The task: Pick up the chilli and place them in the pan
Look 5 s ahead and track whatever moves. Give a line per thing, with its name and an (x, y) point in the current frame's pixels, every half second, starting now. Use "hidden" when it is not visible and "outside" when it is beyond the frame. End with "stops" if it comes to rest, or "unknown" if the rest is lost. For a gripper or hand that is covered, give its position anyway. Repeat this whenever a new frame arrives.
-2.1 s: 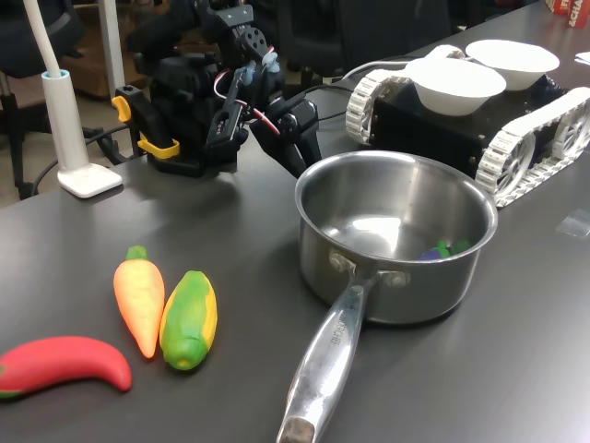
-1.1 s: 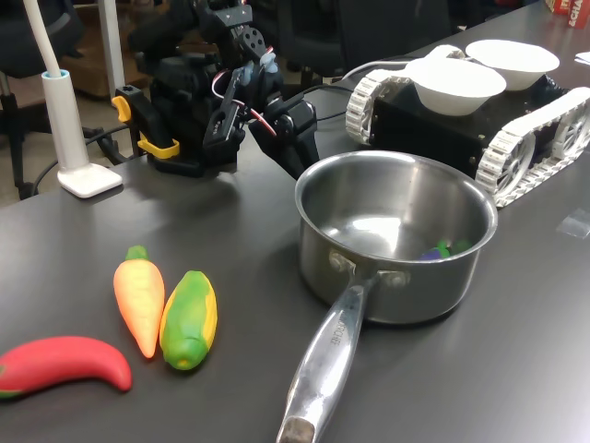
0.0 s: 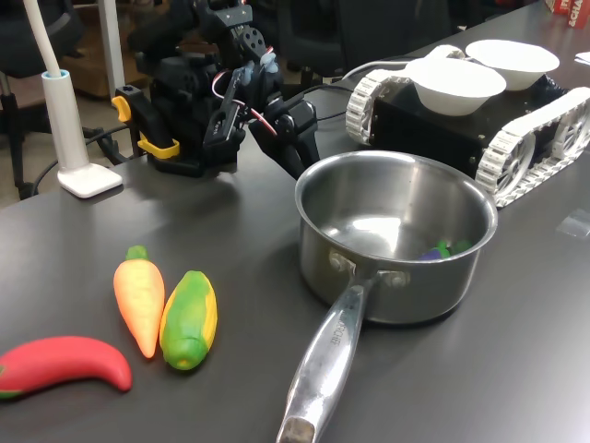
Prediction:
robot's right gripper: (319, 181) (319, 181) (317, 169) (313, 153) (308, 138) (303, 110) (290, 76) (264, 25) (240, 14) outside (149, 21)

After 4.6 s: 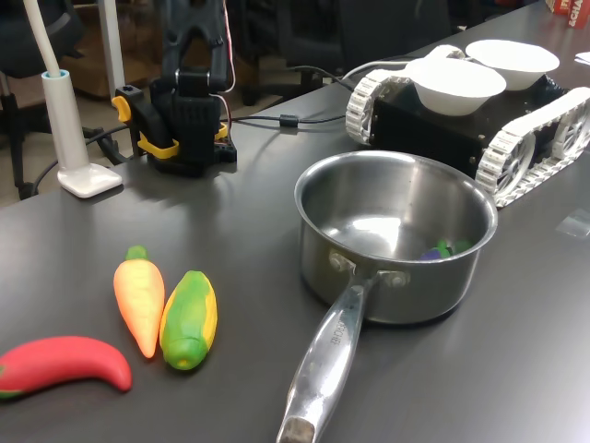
robot's right gripper: outside (149, 26) (161, 93) (151, 135) (134, 202) (124, 247) (101, 277) (96, 296) (104, 320) (82, 330) (80, 331)

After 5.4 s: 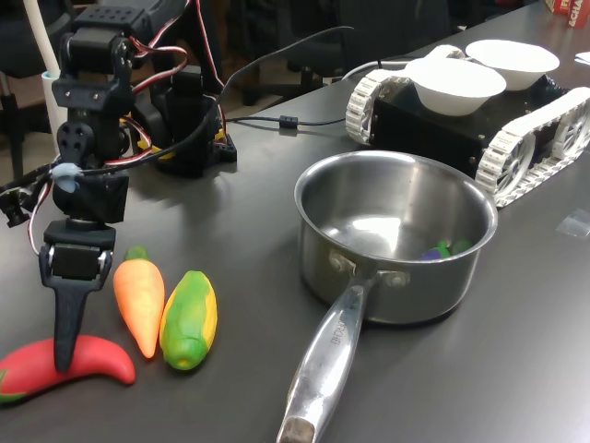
red toy chilli pepper: (57, 365) (56, 363) (58, 364) (59, 363) (59, 363) (60, 364) (60, 365) (59, 363) (58, 359) (59, 350) (63, 332)
robot's right gripper: (88, 335) (86, 335) (83, 333) (84, 334) (81, 332) (81, 332) (90, 333) (78, 338) (67, 331) (71, 329) (80, 310)

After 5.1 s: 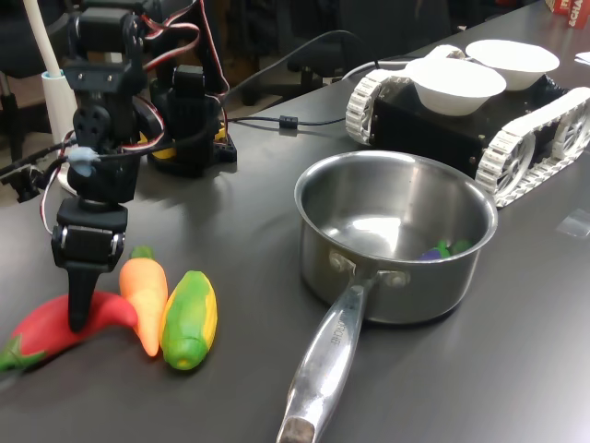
red toy chilli pepper: (64, 329) (91, 297) (132, 249) (182, 221) (231, 192) (275, 145) (320, 91) (349, 59) (363, 83) (373, 119) (381, 145)
robot's right gripper: (82, 305) (103, 280) (146, 217) (201, 216) (245, 173) (283, 134) (329, 72) (360, 30) (373, 62) (379, 110) (386, 132)

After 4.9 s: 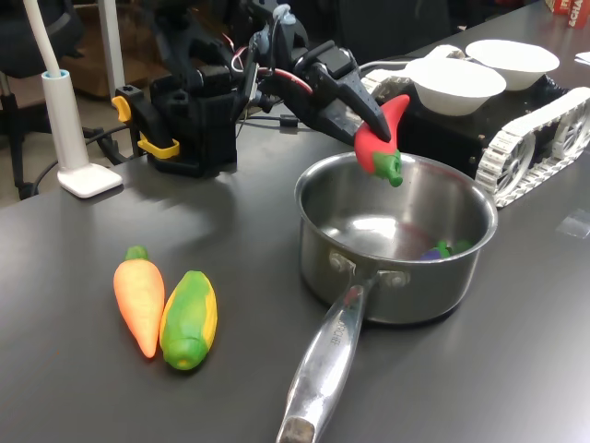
red toy chilli pepper: (380, 143) (383, 154) (431, 228) (426, 225) stops
robot's right gripper: (386, 129) (390, 135) (389, 105) (380, 69) (369, 22) (355, 8) (344, 14) (334, 52) (333, 65) (333, 131) (321, 179)

